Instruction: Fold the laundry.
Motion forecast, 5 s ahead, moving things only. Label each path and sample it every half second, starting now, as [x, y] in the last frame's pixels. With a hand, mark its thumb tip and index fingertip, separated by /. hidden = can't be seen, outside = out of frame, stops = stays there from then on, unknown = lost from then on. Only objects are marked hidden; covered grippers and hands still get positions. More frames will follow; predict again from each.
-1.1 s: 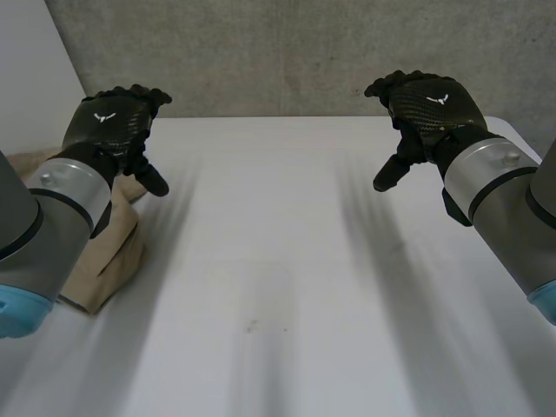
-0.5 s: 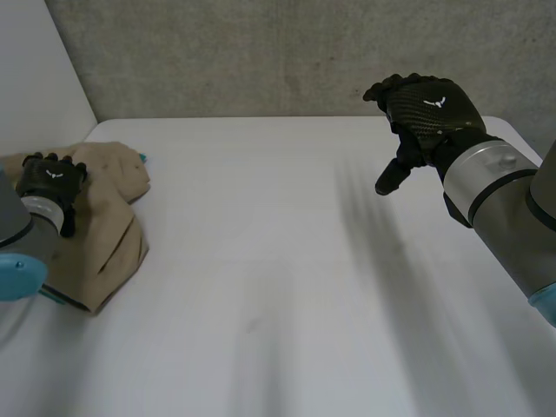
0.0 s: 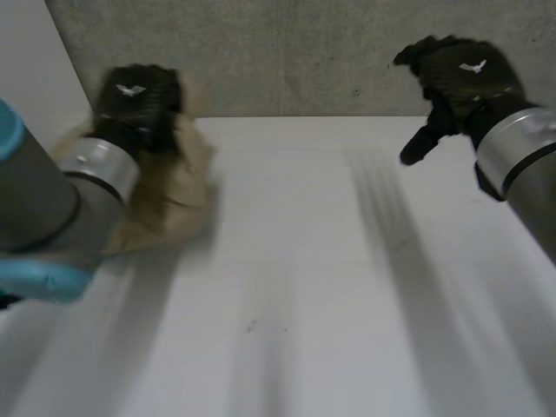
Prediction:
khaki shorts: [146, 174] [276, 282] [295, 265] [313, 247] [318, 261] [318, 260] [317, 260] [320, 261] [320, 261] [331, 242] [346, 219]
left robot hand: [170, 149]/[178, 87] [189, 230]/[204, 145] [273, 234]/[305, 149] [358, 238]/[406, 152] [284, 181]/[316, 75] [137, 192]/[136, 99] [127, 207]/[128, 119] [146, 222]/[151, 139] [129, 220]/[131, 138] [166, 217]/[172, 146] [217, 213]/[228, 158]
right robot hand: [405, 159]/[395, 61] [423, 153]/[409, 55] [453, 136]/[445, 35] [482, 119]/[481, 14] [454, 154]/[435, 62] [315, 230]/[282, 164] [298, 204]/[284, 182] [370, 199]/[344, 158] [253, 247]/[219, 187] [281, 204]/[248, 151] [347, 138]/[317, 100]

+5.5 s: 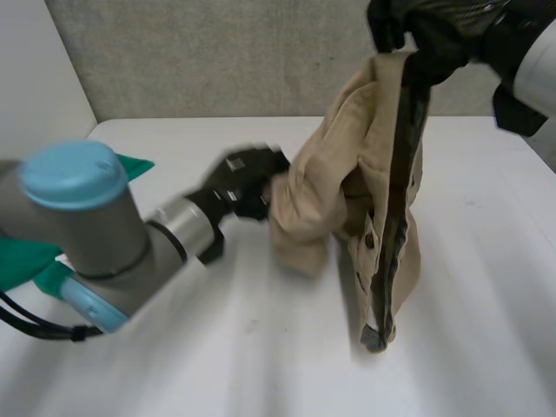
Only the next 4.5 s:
khaki shorts: [361, 195] [278, 117] [304, 182] [323, 223] [329, 237] [328, 237] [330, 233] [331, 227] [311, 230] [256, 242]
left robot hand: [268, 208]/[285, 169] outside [178, 54]/[175, 22] [199, 125]/[207, 53] [199, 241]/[225, 172] [201, 317]/[232, 264] [201, 306]/[231, 254] [202, 283]/[232, 235] [195, 234]/[218, 204] [165, 169]/[181, 135]
right robot hand: [412, 73]/[385, 48] outside [467, 42]/[439, 26] [459, 127]/[435, 78] [446, 243]/[412, 178] [430, 311]/[398, 257] [432, 305]/[407, 265] [436, 285]/[416, 257] [428, 279]/[408, 239] [407, 274]/[384, 198]

